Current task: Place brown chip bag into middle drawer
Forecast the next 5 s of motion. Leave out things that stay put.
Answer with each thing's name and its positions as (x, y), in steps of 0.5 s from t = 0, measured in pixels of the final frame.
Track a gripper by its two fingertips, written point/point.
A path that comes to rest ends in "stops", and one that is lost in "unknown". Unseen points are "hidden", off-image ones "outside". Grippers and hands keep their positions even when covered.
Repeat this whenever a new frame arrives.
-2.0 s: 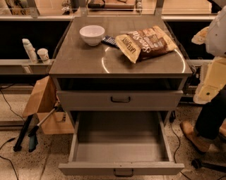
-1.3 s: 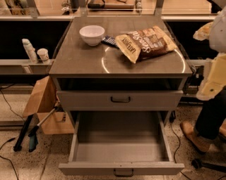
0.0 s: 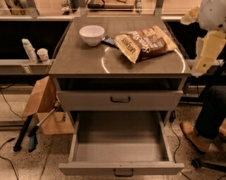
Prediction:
robot gripper: (195, 75)/(181, 22) (182, 62)/(173, 14) (175, 56)/(169, 10) (172, 53)/(165, 9) (169, 49)/(162, 8) (165, 49)/(159, 10) (161, 50)/(155, 12) (154, 55)/(147, 21) (150, 57)/(144, 24) (147, 58)/(142, 25) (145, 59)/(140, 27)

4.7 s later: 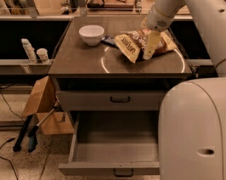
brown chip bag: (145, 44) (145, 44) (145, 44) (145, 45) (145, 45) (145, 45) (144, 44) (144, 43) (143, 43) (142, 41) (140, 38)
robot gripper: (146, 58)/(142, 26) (144, 60)/(139, 28) (141, 61)/(136, 31) (140, 62)/(135, 34) (138, 58)/(134, 40) (137, 54)/(134, 43) (136, 52)/(134, 44) (136, 49)/(134, 42) (137, 46)/(135, 38) (138, 41)/(136, 33) (140, 36)/(136, 27)

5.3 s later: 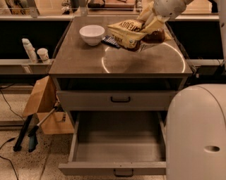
brown chip bag: (138, 36) (136, 33) (137, 34) (140, 39) (144, 45) (146, 50) (144, 52) (144, 57) (145, 66) (151, 78) (157, 88)
robot gripper: (141, 33)/(137, 23) (140, 30)/(136, 19) (144, 32)/(139, 20) (149, 36)/(144, 24) (155, 42)/(148, 30) (157, 46)/(150, 34) (153, 48)/(147, 36) (152, 53)/(146, 40) (153, 62)/(147, 47) (154, 76)/(149, 61) (158, 87)/(153, 73)

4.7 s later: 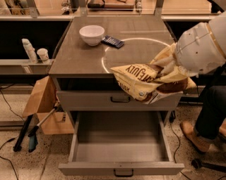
brown chip bag: (153, 82) (159, 90) (162, 97) (163, 101) (162, 105) (160, 112) (159, 118) (158, 124) (157, 130) (157, 135) (156, 138)
robot gripper: (155, 81)/(150, 66) (160, 90)/(154, 77) (162, 97)/(157, 85) (163, 101)/(158, 90) (162, 105)/(157, 93) (160, 112)/(156, 101) (159, 119)/(156, 109) (159, 124)/(155, 115) (157, 131)/(154, 122) (156, 135)/(153, 126) (155, 136)/(153, 127)

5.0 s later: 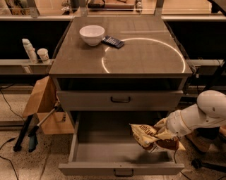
brown chip bag: (156, 138) (154, 137) (152, 136) (151, 136) (150, 137) (149, 139) (150, 140) (150, 141) (150, 141) (149, 142) (145, 148)
robot gripper: (155, 136)/(153, 127) (153, 135)/(151, 127) (150, 134)/(149, 127) (148, 134)/(147, 127) (145, 135)/(145, 129) (145, 137)/(144, 130) (145, 138)/(144, 131) (145, 139)/(145, 132) (145, 139)/(145, 132) (145, 143)/(146, 129) (145, 154)/(150, 121)

